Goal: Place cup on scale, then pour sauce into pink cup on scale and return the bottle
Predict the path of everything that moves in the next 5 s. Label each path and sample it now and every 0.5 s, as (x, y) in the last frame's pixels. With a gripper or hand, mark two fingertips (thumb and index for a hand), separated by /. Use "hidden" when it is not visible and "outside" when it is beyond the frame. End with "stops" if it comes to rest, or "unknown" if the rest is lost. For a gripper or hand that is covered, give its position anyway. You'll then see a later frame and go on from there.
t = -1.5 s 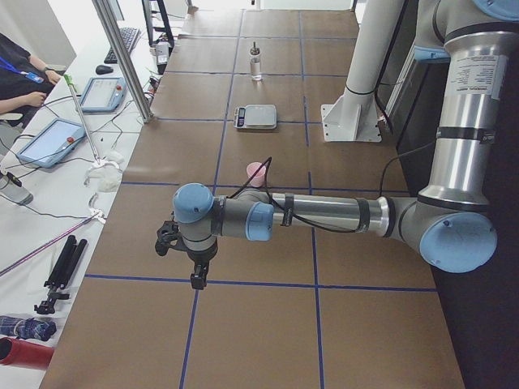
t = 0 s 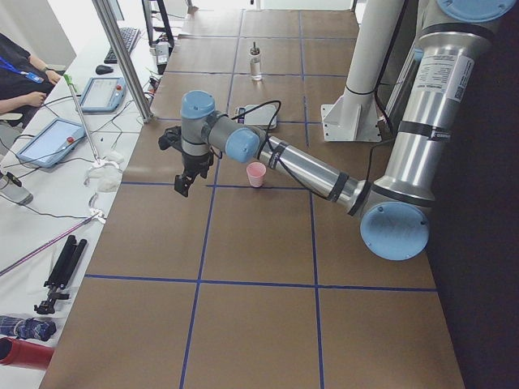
pink cup: (256, 174) (256, 174) (256, 174) (256, 174) (256, 174) (256, 174) (257, 173) (258, 172) (255, 157) (251, 134) (247, 111)
robot's left gripper: (185, 197)/(203, 180) (201, 175)/(216, 159) (221, 174)/(226, 155) (242, 179)/(242, 160) (253, 182)/(251, 165) (259, 186)/(258, 169) (261, 187)/(260, 172) (260, 180)/(260, 179) (260, 166)/(260, 166) (256, 133)/(256, 133) (251, 109)/(251, 108)

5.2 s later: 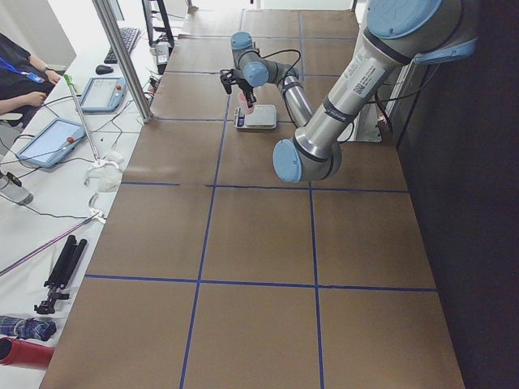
pink cup: (246, 103) (252, 103) (256, 104) stops
robot's left gripper: (251, 107)/(251, 107) (256, 107)/(256, 106) (259, 108)/(259, 107) (261, 109)/(261, 109) (264, 110)/(260, 101) (266, 102)/(260, 88) (258, 102)/(254, 86) (239, 115)/(239, 98) (218, 141)/(225, 125) (196, 165)/(209, 149) (173, 190)/(192, 174)
robot's right gripper: (253, 4)/outside (252, 4)/outside (252, 4)/outside (252, 4)/outside (252, 4)/outside (252, 4)/outside outside outside (265, 9)/(266, 3) (271, 22)/(271, 14) (277, 32)/(276, 24)

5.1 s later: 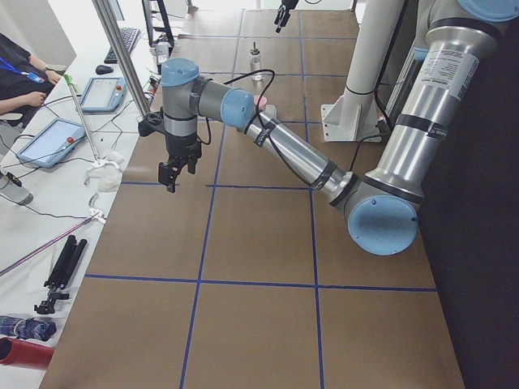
robot's left gripper: (172, 192)/(191, 175) (170, 194)/(189, 177) (172, 204)/(192, 186) (172, 213)/(192, 195) stops
robot's right gripper: (277, 33)/(275, 25) (272, 44)/(270, 35) (270, 55)/(268, 45) (268, 64)/(266, 54) (266, 68)/(264, 59) (264, 72)/(262, 62) (259, 69)/(258, 59) (256, 70)/(255, 59) (254, 71)/(253, 60) stops

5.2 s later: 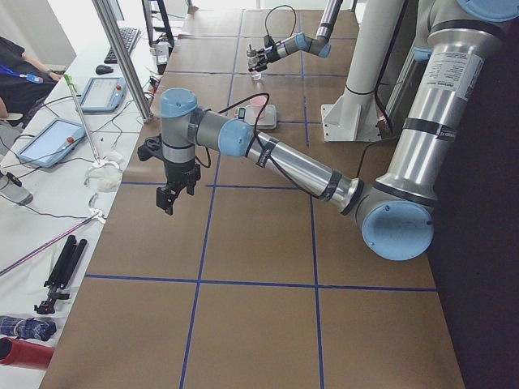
clear glass sauce bottle: (254, 63) (251, 57) (248, 51) (246, 51) (245, 51) (244, 54) (245, 58) (247, 62) (248, 66) (250, 69) (251, 71)
robot's left gripper: (170, 213)/(190, 196) (170, 213)/(190, 195) (170, 212)/(190, 194) (168, 213)/(188, 196) (174, 232)/(192, 211) (185, 267)/(203, 241) (194, 285)/(212, 259) stops
robot's right gripper: (250, 71)/(249, 62) (245, 66)/(244, 59) (244, 59)/(243, 51) (242, 59)/(241, 50) (240, 62)/(238, 51) (240, 65)/(237, 53) (240, 66)/(237, 53) (241, 70)/(239, 56) (242, 70)/(240, 57) (244, 71)/(242, 60) (245, 72)/(243, 61)

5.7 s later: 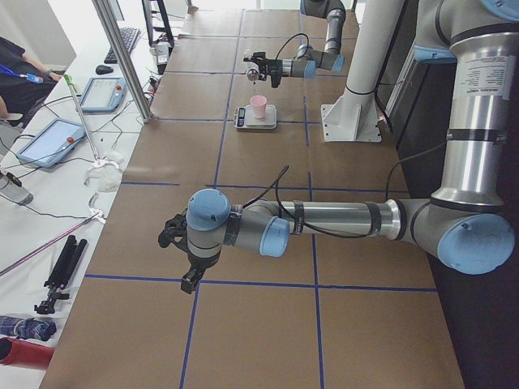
clear glass sauce bottle: (252, 73) (253, 73) (254, 74) (255, 74) (256, 74) (257, 73) (257, 72) (254, 69) (252, 66) (251, 61) (252, 54)
robot's right gripper: (245, 72)/(243, 61) (245, 71)/(244, 61) (246, 72)/(245, 61) (247, 72)/(245, 61) (247, 73)/(246, 62) (248, 74)/(247, 62) (249, 75)/(248, 62) (249, 72)/(248, 58) (248, 74)/(247, 62) (245, 68)/(244, 58) (247, 61)/(247, 52)

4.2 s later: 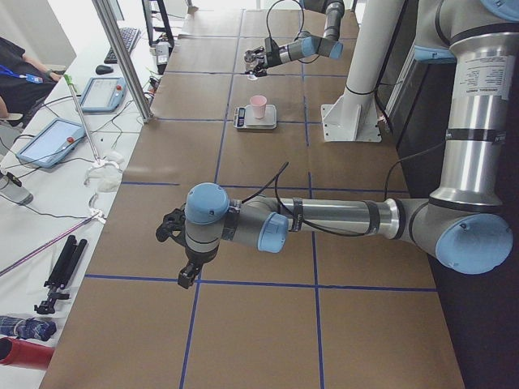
clear glass sauce bottle: (251, 64) (251, 58) (252, 52) (252, 54) (252, 56) (252, 57) (253, 58) stops
human hand on the right: (56, 80)/(62, 79) (56, 80)/(62, 79) (56, 80)/(62, 79) outside outside outside outside (4, 118)/(7, 124) stops
robot's right gripper: (246, 73)/(245, 62) (246, 64)/(246, 55) (247, 59)/(248, 52) (245, 59)/(247, 54) (245, 61)/(247, 54) (246, 63)/(248, 56) (247, 65)/(248, 58) (247, 65)/(249, 58) (248, 65)/(249, 57) (248, 66)/(251, 56) (253, 66)/(255, 56)

